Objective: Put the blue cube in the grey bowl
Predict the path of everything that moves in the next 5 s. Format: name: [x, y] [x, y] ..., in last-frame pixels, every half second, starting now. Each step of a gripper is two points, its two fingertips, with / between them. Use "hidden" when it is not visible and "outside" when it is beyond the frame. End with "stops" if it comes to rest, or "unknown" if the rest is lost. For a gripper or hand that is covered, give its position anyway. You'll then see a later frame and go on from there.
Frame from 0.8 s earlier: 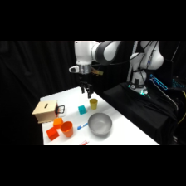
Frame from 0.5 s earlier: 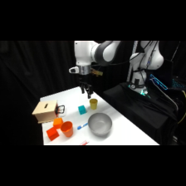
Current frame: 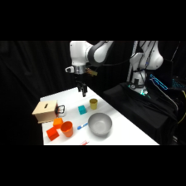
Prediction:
blue cube: [82, 110] [82, 110] [82, 110] [82, 110] [82, 110] [82, 110] [82, 108] [85, 106] [89, 105] [94, 108] [99, 114]
black robot gripper: [79, 92]/[84, 96] [79, 96]/[83, 101] [78, 100]/[82, 106] [79, 104]/[82, 110] [80, 106]/[83, 113] [81, 108]/[83, 113] [81, 106]/[83, 110] [84, 104]/[87, 109] [87, 102]/[91, 107] [92, 105]/[96, 110] [96, 111]/[101, 117]

